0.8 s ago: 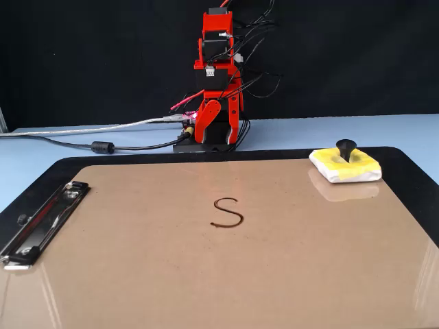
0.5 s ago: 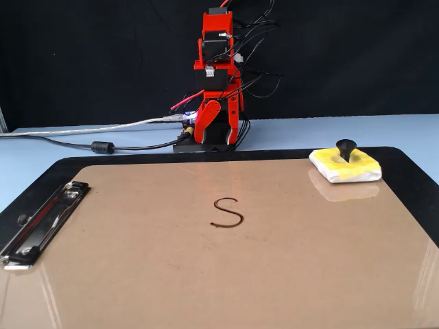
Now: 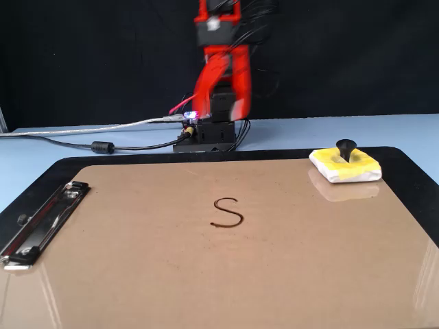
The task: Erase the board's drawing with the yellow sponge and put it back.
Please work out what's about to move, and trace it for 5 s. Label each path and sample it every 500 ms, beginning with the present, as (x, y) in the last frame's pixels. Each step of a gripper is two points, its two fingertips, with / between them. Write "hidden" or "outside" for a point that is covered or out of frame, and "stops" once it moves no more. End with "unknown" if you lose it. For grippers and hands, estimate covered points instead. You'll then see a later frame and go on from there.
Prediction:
yellow sponge with black knob: (346, 164) (346, 164) (346, 165) (345, 165) (345, 165) (338, 159) (289, 152) (224, 164) (218, 190) (208, 211) (205, 217)
red robot gripper: (201, 117)/(235, 120) (278, 142)/(304, 133) (340, 164)/(360, 146) (352, 166)/(366, 154) (352, 167)/(366, 155) (347, 160)/(360, 149) (296, 154)/(307, 148) (219, 168)/(233, 167) (210, 193)/(224, 193) (198, 213)/(213, 213) (194, 218)/(210, 219)

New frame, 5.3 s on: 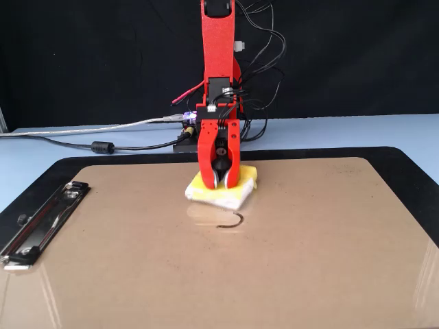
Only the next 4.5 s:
yellow sponge with black knob: (222, 185) (225, 197) (226, 225) (243, 214) (263, 199) (277, 175) (292, 150) (332, 155) (346, 162) (346, 162)
red robot gripper: (214, 188)/(228, 188) (218, 199)/(233, 198) (219, 228)/(235, 228) (239, 217)/(254, 216) (260, 204)/(276, 201) (276, 181)/(291, 176) (292, 158)/(307, 151) (341, 160)/(355, 151) (352, 146)/(373, 132) (254, 126)/(284, 120)

